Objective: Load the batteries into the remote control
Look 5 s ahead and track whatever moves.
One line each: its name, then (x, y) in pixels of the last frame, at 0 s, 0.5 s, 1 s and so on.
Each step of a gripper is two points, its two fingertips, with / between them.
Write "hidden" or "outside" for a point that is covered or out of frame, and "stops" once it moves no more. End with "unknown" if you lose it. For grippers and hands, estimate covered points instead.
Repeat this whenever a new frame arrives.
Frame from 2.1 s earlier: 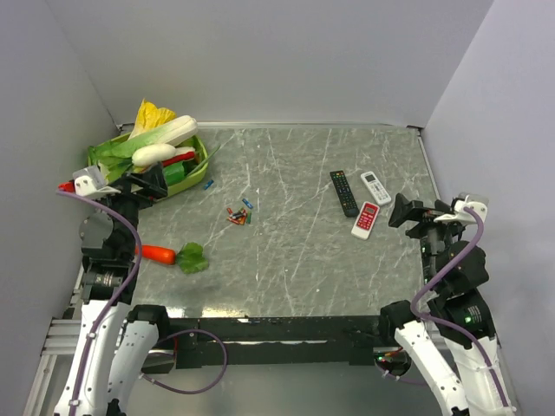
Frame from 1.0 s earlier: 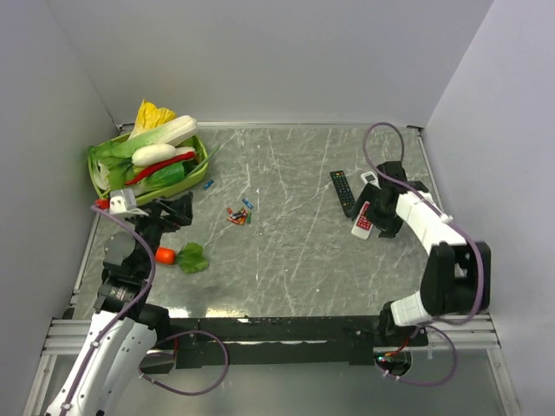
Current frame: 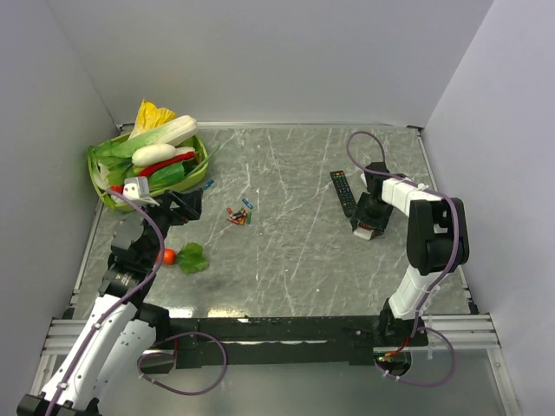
red and white remote control: (367, 221) (340, 199) (288, 189) (256, 192) (246, 196) (244, 196) (240, 188) (238, 181) (238, 179) (244, 179) (243, 181)
white battery cover: hidden hidden hidden hidden hidden (249, 213) (249, 204) (249, 194) (252, 191) (259, 191) (260, 196)
robot's left gripper: (174, 191)/(200, 188) (200, 189)/(223, 192) (228, 188)/(243, 194) (242, 183)/(248, 192) (246, 183)/(250, 193) (248, 184)/(249, 190) (235, 170)/(241, 166) (229, 176)/(235, 166) (229, 175)/(234, 165) (223, 176)/(231, 168) (233, 171)/(236, 178)
robot's right gripper: (356, 230)/(371, 237) (346, 225)/(363, 231) (285, 211)/(297, 207) (259, 221)/(263, 213) (252, 224)/(253, 215) (250, 225)/(250, 216) (249, 216)/(258, 200) (241, 202)/(262, 184) (244, 197)/(250, 193) (254, 198)/(257, 195) (257, 200)/(258, 197)

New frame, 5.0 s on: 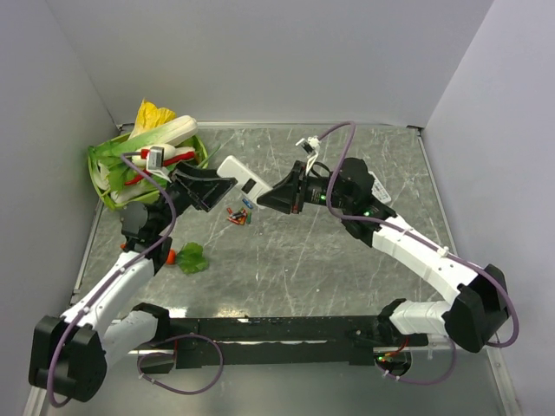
red and white remote control: (244, 180) (237, 186) (236, 187) (232, 187) (232, 188) (233, 192) (233, 194) (230, 194) (223, 198) (212, 203) (211, 205)
white battery cover: (261, 195) (254, 200) (253, 200) (250, 197) (250, 197) (250, 200) (254, 203) (259, 202) (270, 211) (280, 228) (281, 233)
robot's left gripper: (232, 171)/(236, 178) (244, 174)/(241, 181) (242, 178)/(242, 179) (234, 178)/(235, 178) (235, 180)/(236, 179) (234, 184)/(234, 183) (236, 187)/(236, 186) (230, 186)/(232, 184) (221, 192)/(223, 191) (210, 196)/(211, 195) (210, 198)/(211, 196)
robot's right gripper: (258, 198)/(259, 196) (251, 204)/(252, 202) (251, 203)/(251, 202) (250, 196)/(257, 192) (247, 196)/(253, 196) (250, 199)/(254, 200) (252, 202)/(256, 203) (260, 206)/(261, 206) (278, 211)/(279, 211) (279, 231)/(280, 232) (280, 235)/(283, 237)

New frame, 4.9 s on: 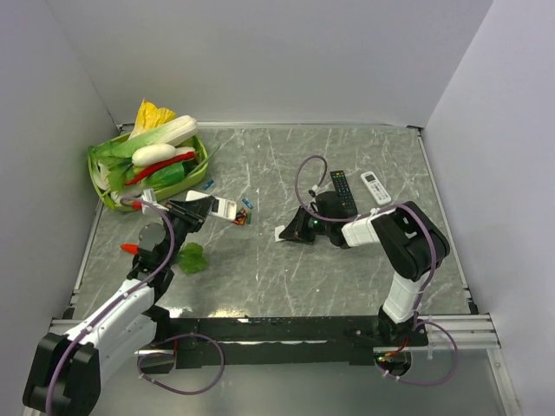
red and white remote control: (212, 205) (210, 205) (206, 206) (197, 213) (191, 223) (187, 222) stops
robot's left gripper: (210, 198)/(211, 196) (209, 199)/(211, 197) (204, 199)/(206, 197) (194, 206)/(195, 205) (188, 216)/(190, 214) (183, 215)/(185, 213) stops
robot's right gripper: (281, 235)/(282, 236) (279, 228)/(291, 233) (295, 229)/(318, 232) (279, 182)/(301, 171) (241, 202)/(253, 184) (232, 214)/(237, 200) (234, 220)/(237, 209) (235, 219)/(237, 210) (238, 222)/(239, 217) (250, 232)/(251, 227) (255, 234)/(257, 230)

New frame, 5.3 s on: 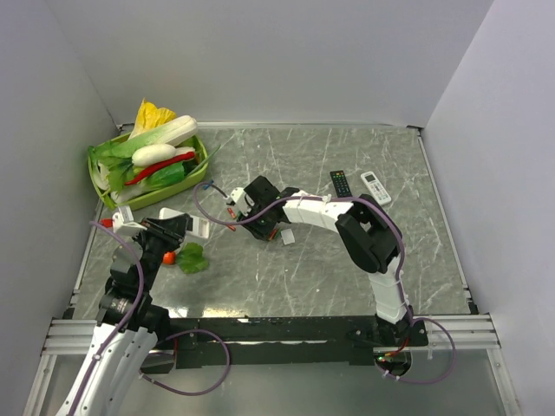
red and white remote control: (185, 223) (186, 224) (186, 224) (186, 224) (188, 225) (193, 227) (209, 225) (227, 222) (236, 227) stops
robot's left gripper: (183, 216)/(185, 214) (183, 217)/(186, 215) (184, 218)/(186, 216) (184, 218)/(186, 216) (185, 218)/(188, 216) (191, 222)/(193, 220) (209, 219)/(210, 218) (233, 216)/(234, 214) (241, 223)/(242, 222) (245, 222)/(245, 221) (246, 222)/(247, 222)
robot's right gripper: (256, 237)/(261, 228) (255, 241)/(265, 226) (253, 238)/(257, 232) (253, 237)/(256, 233) (253, 237)/(255, 234) (256, 242)/(257, 242) (263, 222)/(263, 221) (267, 232)/(267, 231) (256, 244)/(255, 243) (245, 250)/(245, 249) (245, 249)/(245, 248)

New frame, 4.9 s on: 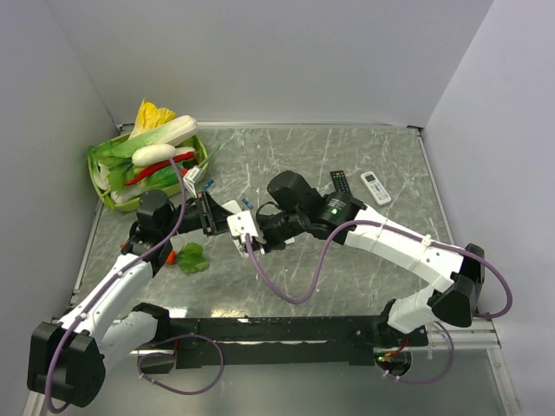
red and white remote control: (238, 229) (238, 230) (238, 231) (238, 231) (238, 231) (238, 229) (236, 225) (232, 221) (229, 218) stops
robot's left gripper: (246, 223)/(247, 222) (246, 224)/(247, 223) (246, 225)/(247, 224) (246, 226)/(247, 225) (246, 226)/(247, 225) (245, 224)/(246, 223) (242, 218)/(243, 217) (234, 215)/(235, 213) (230, 212)/(232, 209) stops
robot's right gripper: (245, 249)/(245, 249) (247, 251)/(246, 250) (246, 253)/(246, 252) (250, 258)/(247, 253) (250, 258)/(247, 252) (251, 260)/(245, 247) (246, 254)/(240, 225) (242, 230)/(255, 207) (239, 237)/(250, 222) (237, 233)/(244, 224) (239, 237)/(244, 230)

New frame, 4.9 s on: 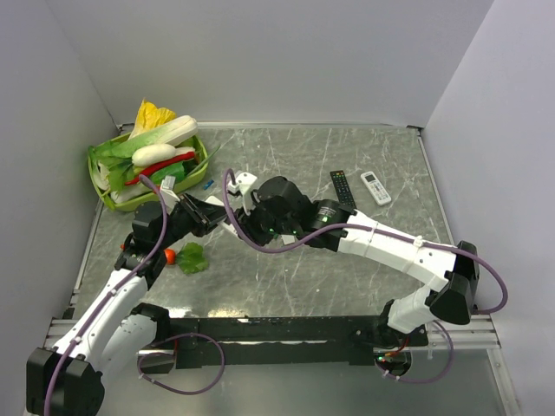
red and white remote control: (228, 218) (228, 218) (228, 218) (228, 219) (227, 219) (226, 218) (224, 216) (223, 214) (222, 215) (221, 210) (219, 206)
robot's left gripper: (230, 212)/(231, 209) (230, 212)/(231, 209) (230, 212)/(231, 209) (229, 212)/(230, 209) (229, 212)/(230, 210) (228, 211)/(229, 209) (228, 209)/(229, 207) (226, 208)/(228, 206) (224, 211)/(225, 210) (222, 201)/(223, 200) (221, 197)/(222, 197)
robot's right gripper: (239, 236)/(244, 228) (238, 236)/(242, 230) (239, 237)/(242, 233) (242, 235)/(243, 232) (242, 235)/(243, 234) (242, 235)/(243, 234) (241, 234)/(241, 233) (241, 236)/(246, 228) (250, 219)/(270, 200) (242, 229)/(258, 223) (246, 211)/(257, 210)

